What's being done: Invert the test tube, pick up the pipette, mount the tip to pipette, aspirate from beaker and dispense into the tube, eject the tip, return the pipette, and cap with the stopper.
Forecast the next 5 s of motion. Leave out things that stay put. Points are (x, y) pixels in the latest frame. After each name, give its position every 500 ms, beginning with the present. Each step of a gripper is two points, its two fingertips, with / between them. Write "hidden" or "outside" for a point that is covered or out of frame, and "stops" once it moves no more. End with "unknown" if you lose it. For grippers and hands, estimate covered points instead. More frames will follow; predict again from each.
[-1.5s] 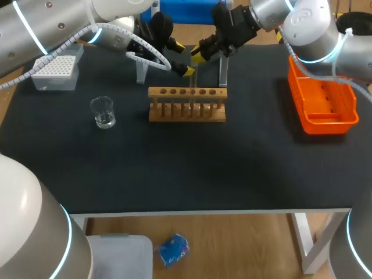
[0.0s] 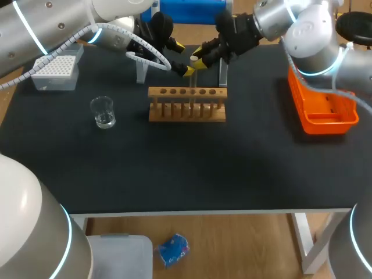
robot's right gripper: (192, 66)/(192, 59) (195, 73)/(195, 53) (197, 62)/(196, 47) (192, 55)/(192, 55) (188, 55)/(188, 55) (186, 56)/(186, 56) (187, 57)/(187, 57) (186, 57)/(186, 57) (189, 49)/(189, 49) (202, 46)/(202, 46) (221, 65)/(220, 52)

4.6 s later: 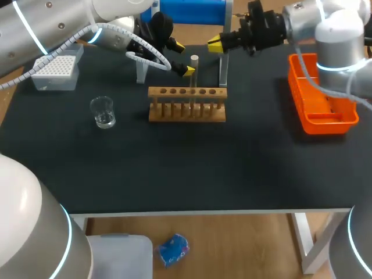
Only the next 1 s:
robot's right gripper: (207, 48)/(206, 47) (223, 70)/(223, 54) (227, 80)/(228, 59)

